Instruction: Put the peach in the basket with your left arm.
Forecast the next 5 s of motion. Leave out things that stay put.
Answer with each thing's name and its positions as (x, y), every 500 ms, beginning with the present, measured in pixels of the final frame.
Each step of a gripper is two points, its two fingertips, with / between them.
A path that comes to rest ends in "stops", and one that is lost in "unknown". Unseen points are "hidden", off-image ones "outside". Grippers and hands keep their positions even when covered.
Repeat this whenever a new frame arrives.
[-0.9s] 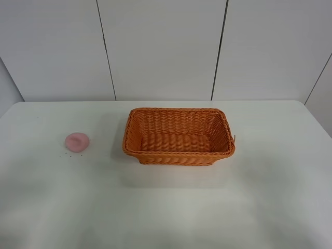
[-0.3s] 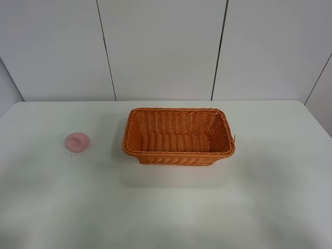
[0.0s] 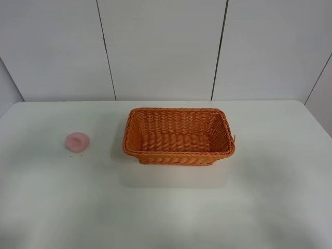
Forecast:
pink peach: (77, 142) (77, 142) (77, 142) (76, 143) (75, 141) (77, 120) (114, 108) (175, 128) (178, 138) (179, 144) (179, 144)
black robot gripper: outside (49, 123)/(78, 123) (62, 128)/(88, 127) (67, 141)/(91, 141) (70, 142)/(80, 144) (73, 121)/(79, 123) (110, 108)/(115, 111) (168, 121)/(174, 126) (154, 104)/(173, 110) (117, 90)/(143, 95) (70, 90)/(96, 90)

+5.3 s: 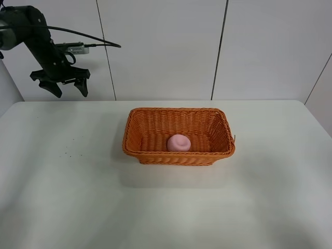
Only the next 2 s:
black robot gripper: (59, 98)/(86, 96) (24, 107)/(57, 106) outside outside outside

